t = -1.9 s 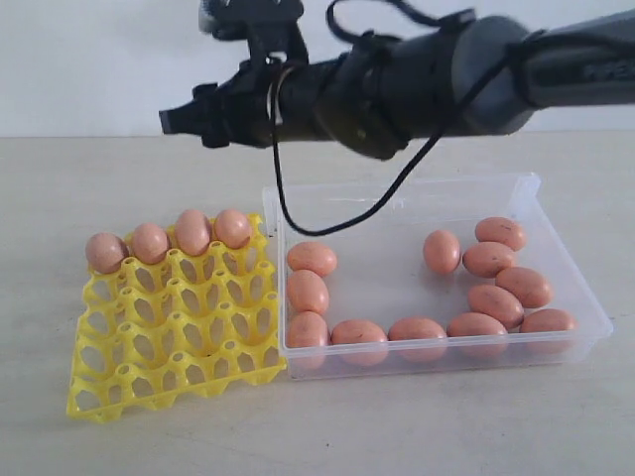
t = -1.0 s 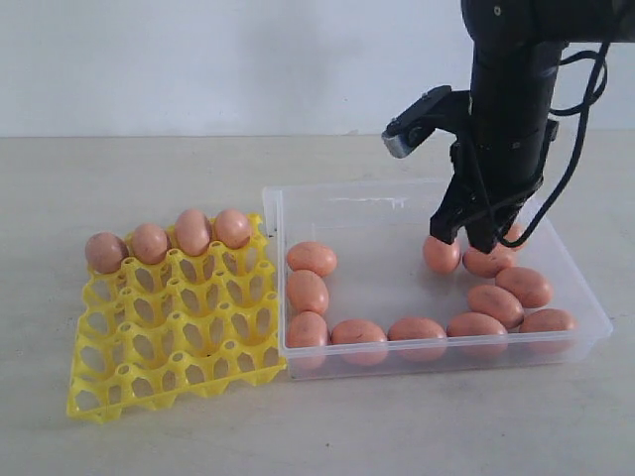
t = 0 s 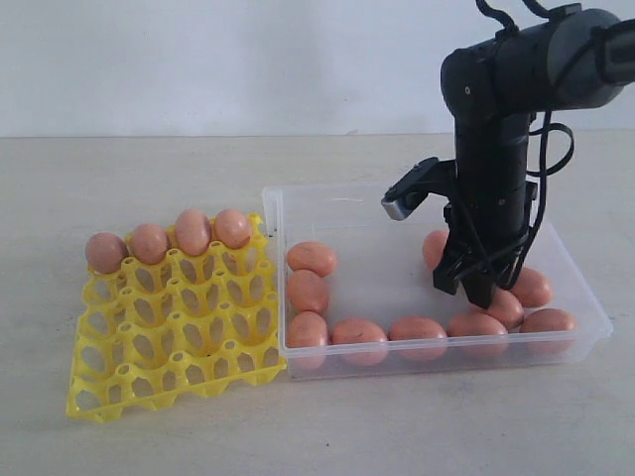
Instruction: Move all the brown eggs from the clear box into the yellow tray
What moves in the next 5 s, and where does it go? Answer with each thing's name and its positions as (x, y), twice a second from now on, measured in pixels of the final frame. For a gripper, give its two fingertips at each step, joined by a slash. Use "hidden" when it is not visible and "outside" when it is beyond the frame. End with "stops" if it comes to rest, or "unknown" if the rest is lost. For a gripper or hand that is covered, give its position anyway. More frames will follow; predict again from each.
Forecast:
brown egg: (497, 307) (500, 315) (504, 321) (506, 323) (352, 194) hidden (2, 117) hidden hidden (75, 250) (81, 255)
brown egg: (442, 252) (442, 252) (441, 252) (440, 253) (439, 253) (440, 254) (449, 256) (455, 257) (455, 257) hidden hidden
brown egg: (418, 339) (414, 338) (404, 336) (400, 335) (395, 336) stops
brown egg: (477, 335) (467, 335) (454, 335) (449, 335) (444, 337) stops
robot's right gripper: (478, 304)/(495, 281) (472, 307)/(492, 288) (472, 345)/(505, 316) (479, 345)/(505, 323) (319, 184)/(357, 179) (3, 159)/(65, 134) outside/(27, 148) outside/(20, 2) outside/(21, 172) (43, 261)/(81, 234) (52, 279)/(88, 249)

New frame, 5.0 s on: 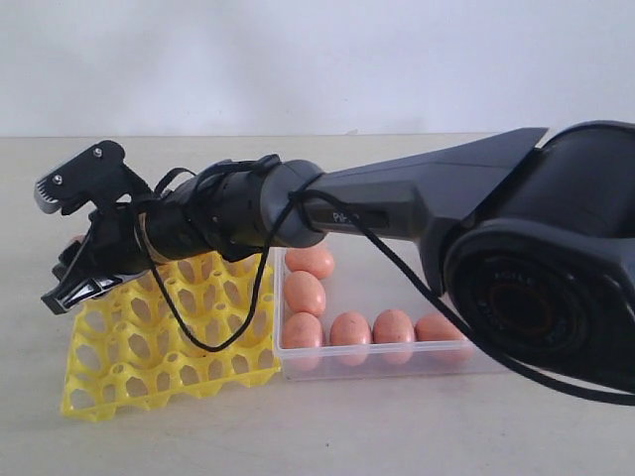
brown egg: (81, 255) hidden hidden hidden (100, 273) stops
robot's right gripper: (52, 279)/(88, 249) (63, 290)/(97, 261) (58, 293)/(102, 257) (51, 264)/(99, 231) outside/(31, 120) outside (232, 199)/(232, 199) (339, 201)/(339, 201) (351, 258)/(365, 251) (343, 286)/(394, 277) (354, 331)/(408, 323)

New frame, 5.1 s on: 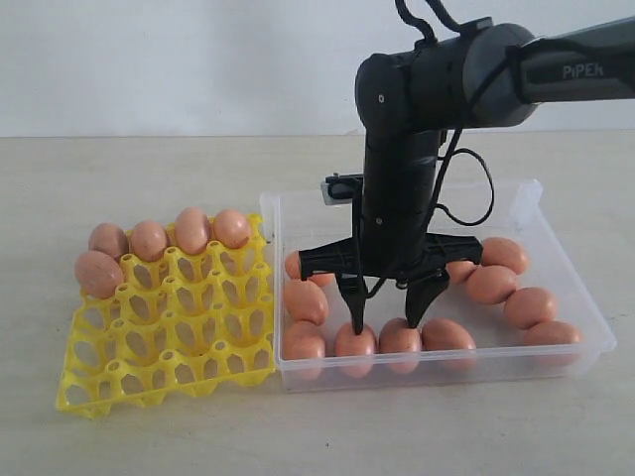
brown egg: (355, 349) (356, 349) (354, 349) (351, 348) (355, 348) (359, 349) (199, 213) (38, 109) hidden hidden hidden
brown egg: (401, 346) (401, 346) (401, 346) (401, 346) (409, 346) (415, 347) stops
brown egg: (449, 344) (449, 344) (449, 344) (449, 344) (456, 341) (466, 342) stops
robot's right gripper: (357, 334)/(411, 327) (359, 333)/(413, 324) (335, 315)/(390, 311) (312, 312)/(366, 315) (324, 342)/(375, 344) (328, 353)/(374, 353) (208, 211)/(255, 190) outside/(32, 82) (30, 110)/(87, 107) (88, 255)/(128, 233) (112, 269)/(148, 244)

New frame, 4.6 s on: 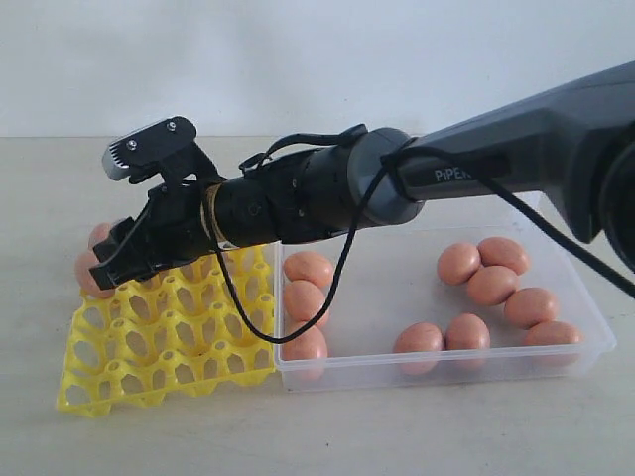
brown egg: hidden hidden (139, 244) (140, 249) (142, 258) (146, 270) stops
robot's right gripper: (94, 256)/(132, 231) (113, 268)/(149, 243) (103, 268)/(140, 242) (104, 262)/(141, 236) (97, 265)/(147, 226) (91, 249)/(145, 214) (120, 31)/(126, 28) (405, 123)/(405, 123) (453, 259)/(454, 259) (499, 310)/(523, 264) (479, 279)/(477, 229)

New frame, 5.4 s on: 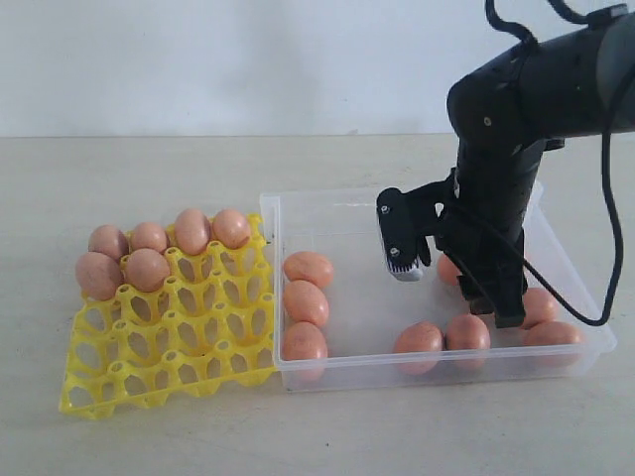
brown egg: (492, 285) (492, 286) (492, 287) (493, 289) (478, 294) (399, 228) (305, 145) (170, 160) (149, 212) (182, 237) (190, 248)
brown egg: (458, 263) (458, 264) (457, 264) (456, 263) (452, 259) hidden hidden (466, 275) (479, 279) (460, 297) (450, 308)
robot's right gripper: (478, 309)/(461, 260) (497, 308)/(479, 261) (494, 299)/(480, 252) (491, 303)/(481, 257) (487, 327)/(475, 282) (470, 317)/(481, 282) (325, 160)/(369, 149) (54, 203)/(101, 190) (119, 237)/(155, 226) (164, 271)/(197, 251) (168, 277)/(199, 255)

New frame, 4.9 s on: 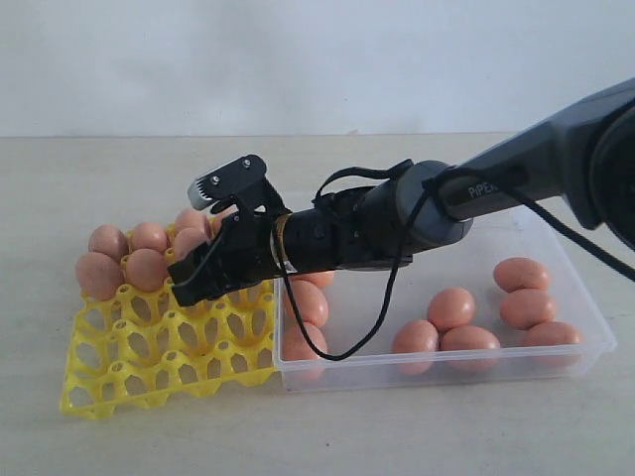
brown egg: (190, 248) (189, 246) (190, 254) (189, 259) stops
robot's right gripper: (167, 277)/(199, 255) (169, 275)/(198, 249) (169, 264)/(199, 240) (163, 269)/(201, 238) (137, 154)/(168, 135) (373, 128)/(373, 128) (420, 278)/(424, 276) (438, 323)/(459, 283) (461, 341)/(466, 296) (448, 312)/(427, 268) (451, 329)/(428, 287)

